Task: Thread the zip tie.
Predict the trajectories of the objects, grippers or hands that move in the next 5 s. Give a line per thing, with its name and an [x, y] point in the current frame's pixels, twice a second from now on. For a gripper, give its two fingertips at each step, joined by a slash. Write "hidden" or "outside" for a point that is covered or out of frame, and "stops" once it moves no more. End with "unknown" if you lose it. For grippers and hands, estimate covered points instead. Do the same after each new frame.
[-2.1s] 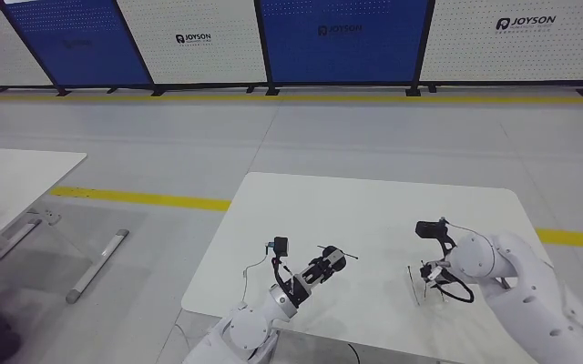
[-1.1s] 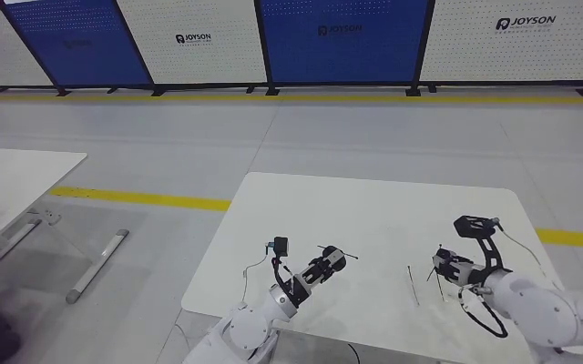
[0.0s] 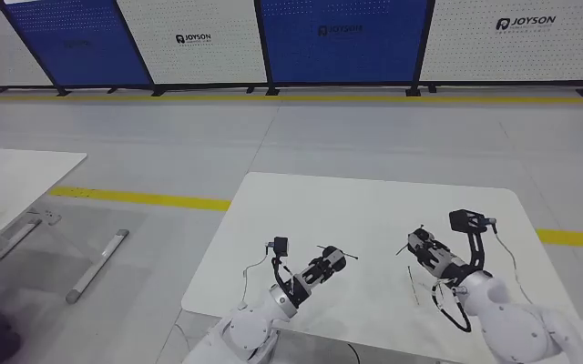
black zip tie: [411, 240] [405, 228] [405, 228] [405, 228] [402, 230] [390, 238] [390, 238] [387, 240] [379, 243] stops
robot's right gripper: [407, 235]/[408, 235] [403, 224]/[403, 224] [403, 224]/[403, 224] [403, 224]/[403, 224] [405, 224]/[405, 224] [388, 233]/[388, 233] [389, 232]/[389, 232] [383, 235]/[383, 235] [381, 236]/[381, 236] [376, 234]/[377, 234] [375, 236]/[376, 236]

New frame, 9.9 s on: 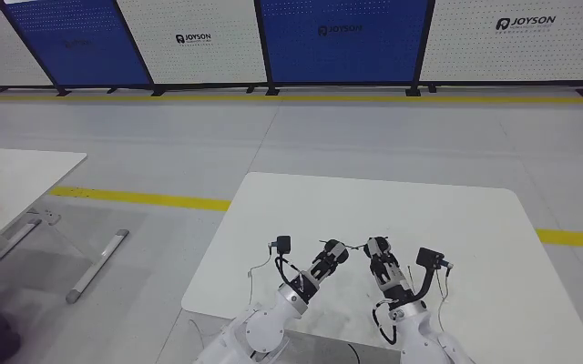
black zip tie: [369, 244] [386, 248] [388, 248] [388, 248] [387, 247] [384, 244] [378, 243] [373, 241] [367, 240] [363, 241] [360, 242]
robot's right gripper: [368, 238]/[368, 238] [385, 241]/[386, 241] [388, 241]/[388, 241] [388, 241]/[388, 241] [388, 241]/[388, 241] [382, 238]/[383, 238] [377, 237]/[378, 237] [371, 234]/[371, 234] [370, 234]/[370, 234] stops

